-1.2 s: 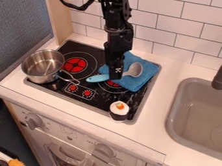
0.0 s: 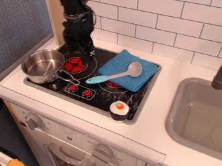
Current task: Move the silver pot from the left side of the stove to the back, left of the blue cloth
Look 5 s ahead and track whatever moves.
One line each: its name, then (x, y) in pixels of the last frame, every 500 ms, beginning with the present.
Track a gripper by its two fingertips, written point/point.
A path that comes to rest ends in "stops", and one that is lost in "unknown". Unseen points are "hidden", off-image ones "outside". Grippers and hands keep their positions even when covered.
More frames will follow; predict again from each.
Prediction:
silver pot: (45, 67) (45, 67) (45, 67) (45, 67) (45, 66) (44, 64) (49, 54) (70, 37) (88, 36) (91, 46) (91, 50)
black robot gripper: (72, 53)/(86, 63) (57, 51)/(76, 59) (47, 55)/(69, 61) (49, 67)/(68, 71) (57, 69)/(66, 72) (56, 69)/(62, 73) (62, 59)/(67, 63) (82, 44)/(87, 48) (99, 45)/(102, 49) (101, 56)/(104, 61) (101, 59)/(104, 63)

